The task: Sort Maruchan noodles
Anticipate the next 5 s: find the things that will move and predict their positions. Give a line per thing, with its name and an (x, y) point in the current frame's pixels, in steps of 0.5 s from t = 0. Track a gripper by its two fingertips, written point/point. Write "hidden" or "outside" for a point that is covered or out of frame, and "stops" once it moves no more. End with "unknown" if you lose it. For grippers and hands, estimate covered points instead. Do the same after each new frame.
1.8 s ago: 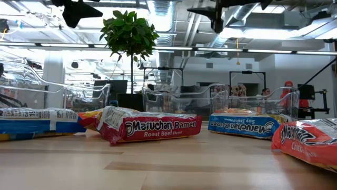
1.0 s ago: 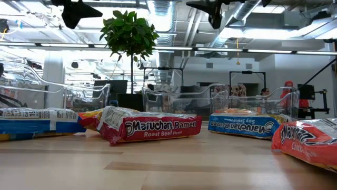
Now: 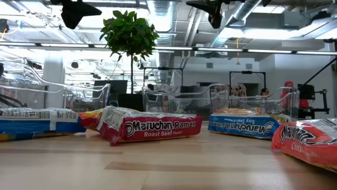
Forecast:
robot's left gripper: (101, 12)/outside (101, 13)/outside (100, 10)/outside (100, 11)/outside (100, 12)/outside (100, 12)/outside (102, 14)/(99, 1) (119, 48)/(119, 42) (123, 94)/(122, 96) (119, 113)/(117, 119) (123, 98)/(123, 98)
robot's right gripper: outside/(188, 4) outside/(188, 5) outside/(188, 5) outside/(189, 10) (239, 24)/(235, 45) (272, 52)/(264, 67) outside (330, 34)/(324, 60) (320, 38)/(315, 62) (315, 39)/(311, 63) (312, 39)/(309, 62)

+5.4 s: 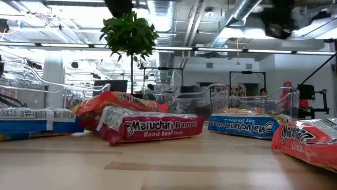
orange chicken ramen packet: (119, 110) (119, 110) (119, 110) (119, 110) (118, 111) (118, 111) (117, 112) (116, 113) (115, 114) (113, 113) (123, 106)
red roast beef ramen packet: (148, 126) (148, 126) (148, 126) (148, 126) (148, 126) (148, 126) (147, 126) (145, 126) (143, 126) (144, 123) (150, 118)
blue soy sauce ramen packet: (254, 126) (258, 127) (263, 127) (266, 127) stops
robot's left gripper: (128, 13)/(128, 13) outside outside outside outside outside outside stops
robot's right gripper: outside/(254, 18) (194, 17)/(204, 42) (155, 93)/(172, 111) (151, 103)/(166, 120) (154, 106)/(154, 106) (163, 67)/(163, 67) (163, 67)/(177, 86) (143, 91)/(161, 113) (136, 102)/(155, 124) (136, 101)/(148, 116) (141, 73)/(141, 73)

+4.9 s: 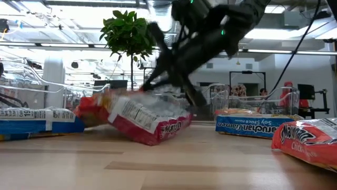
orange chicken ramen packet: (112, 108) (171, 98) (223, 72) (254, 59) (274, 72) (283, 92) (273, 99) (270, 90) (258, 79) (256, 92) (260, 101)
red roast beef ramen packet: (147, 118) (162, 118) (170, 119) stops
robot's right gripper: (140, 92)/(140, 92) (167, 35)/(168, 35) (223, 34)/(223, 35) (257, 26)/(257, 26) (279, 52)/(280, 52) (284, 72)/(284, 72) (275, 80)/(275, 80) (270, 67)/(270, 67) (260, 61)/(261, 61) (254, 75)/(256, 75) (260, 77)/(264, 78)

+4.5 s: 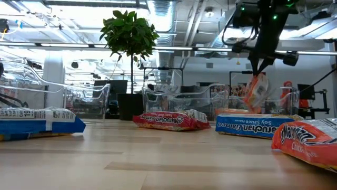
orange chicken ramen packet: (256, 92) (260, 101) (264, 109) (266, 112) (266, 112) (270, 113) (270, 113) (271, 114) (273, 115) stops
robot's right gripper: (254, 75)/(256, 75) (260, 77)/(264, 78) (265, 70)/(282, 72) (249, 86)/(249, 86) (241, 103)/(241, 103) (253, 106)/(253, 106) (244, 96)/(244, 96) (260, 116)/(260, 116) (251, 108)/(251, 108) (247, 100)/(247, 100) (236, 37)/(237, 39)

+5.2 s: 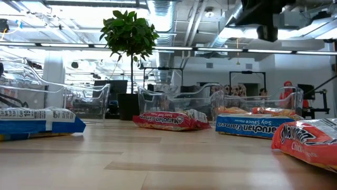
orange chicken ramen packet: (313, 144) (313, 144) (313, 144) (319, 147) (312, 89) (254, 26) (212, 34) (223, 73) (240, 97) (241, 107) (241, 107)
robot's left gripper: outside outside outside outside outside outside outside outside outside outside (88, 13)/outside
robot's right gripper: (236, 25)/(237, 27) outside/(263, 9) outside outside outside (270, 10)/(270, 10) (216, 30)/(217, 30) (255, 73)/(255, 73) (255, 85)/(255, 85) (248, 76)/(260, 79) (247, 48)/(260, 56)

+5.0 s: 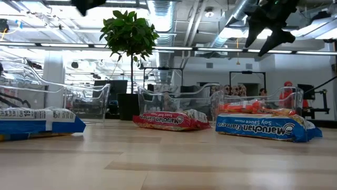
blue soy sauce ramen packet: (266, 127) (266, 127) (266, 127) (266, 127) (266, 127) (266, 127) (266, 127) (266, 127) (258, 108) (189, 57) (99, 8)
blue soy sauce ramen packet: (34, 123) (39, 123) (43, 105) (53, 66) (66, 68) (66, 98) (58, 111) (57, 114) stops
robot's left gripper: (82, 15)/outside (22, 95)/outside (35, 114)/(19, 119) (79, 11)/(79, 11) (66, 56)/(66, 56) (75, 78)/(72, 78) (96, 34)/(95, 30) (108, 2)/outside outside outside outside
robot's right gripper: (247, 48)/(260, 56) (244, 56)/(257, 63) (243, 57)/(257, 64) (242, 56)/(255, 63) (241, 56)/(255, 63) (239, 54)/(252, 62) (289, 43)/(298, 62) (268, 89)/(282, 103) (261, 121)/(272, 130) (204, 15)/(204, 15) (100, 19)/(100, 19)

